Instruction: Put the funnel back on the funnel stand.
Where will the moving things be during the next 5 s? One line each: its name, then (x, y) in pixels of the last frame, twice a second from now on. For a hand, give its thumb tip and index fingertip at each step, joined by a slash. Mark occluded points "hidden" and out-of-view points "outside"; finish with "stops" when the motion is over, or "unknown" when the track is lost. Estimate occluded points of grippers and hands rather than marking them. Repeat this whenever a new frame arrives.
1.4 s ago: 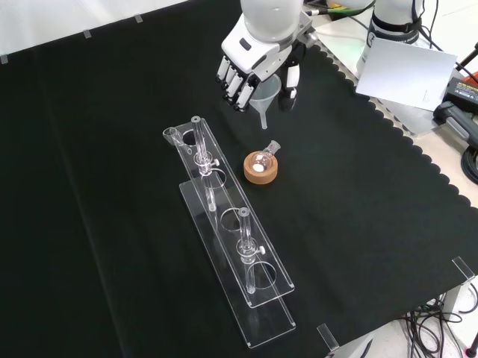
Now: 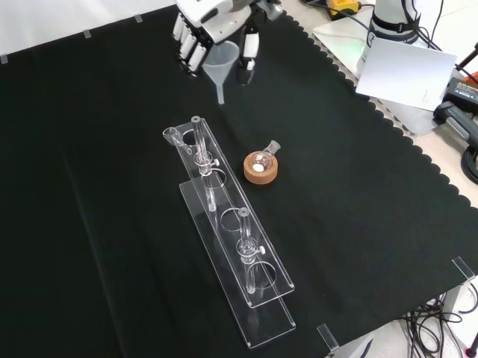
translucent plastic funnel: (220, 66) (192, 72) (184, 79) (185, 89) (185, 96) (186, 104) (186, 115) (187, 122) (185, 128) (187, 129) (189, 130)
white five-fingered robot hand: (243, 82)/(196, 75) (218, 89)/(166, 82) (209, 96)/(158, 91) (212, 105)/(161, 101) (211, 113)/(162, 109) (211, 120)/(163, 118) (211, 129)/(165, 130) (208, 133)/(163, 136) (210, 128)/(144, 133) (220, 103)/(154, 102) (230, 78)/(165, 71)

